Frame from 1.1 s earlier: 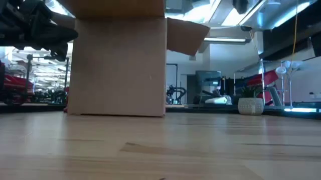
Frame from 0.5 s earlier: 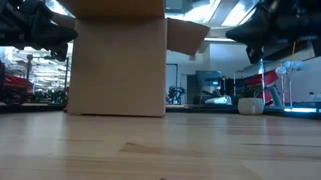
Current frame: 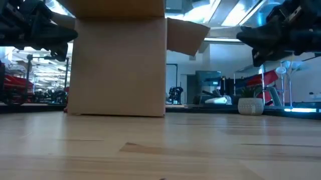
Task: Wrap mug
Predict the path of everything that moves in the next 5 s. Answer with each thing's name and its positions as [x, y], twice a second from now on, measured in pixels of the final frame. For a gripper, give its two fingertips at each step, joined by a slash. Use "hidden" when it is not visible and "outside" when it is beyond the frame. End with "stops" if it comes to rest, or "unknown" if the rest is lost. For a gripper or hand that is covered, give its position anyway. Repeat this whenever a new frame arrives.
left gripper: [78, 35]/[63, 61] [78, 35]/[63, 61] [78, 35]/[63, 61] [78, 35]/[63, 61] [78, 35]/[63, 61] [78, 35]/[63, 61] [78, 35]/[63, 61] [78, 35]/[63, 61] [78, 35]/[63, 61] [78, 35]/[63, 61] [81, 52]/[70, 70]
right gripper: [236, 36]/[256, 66] [241, 33]/[258, 64] [248, 40]/[271, 67] [248, 47]/[275, 70] stops

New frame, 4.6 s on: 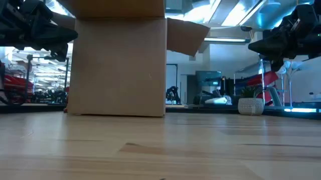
left gripper: [78, 35]/[63, 61] [82, 57]/[71, 73] [85, 78]/[79, 84] [88, 91]/[84, 91] stops

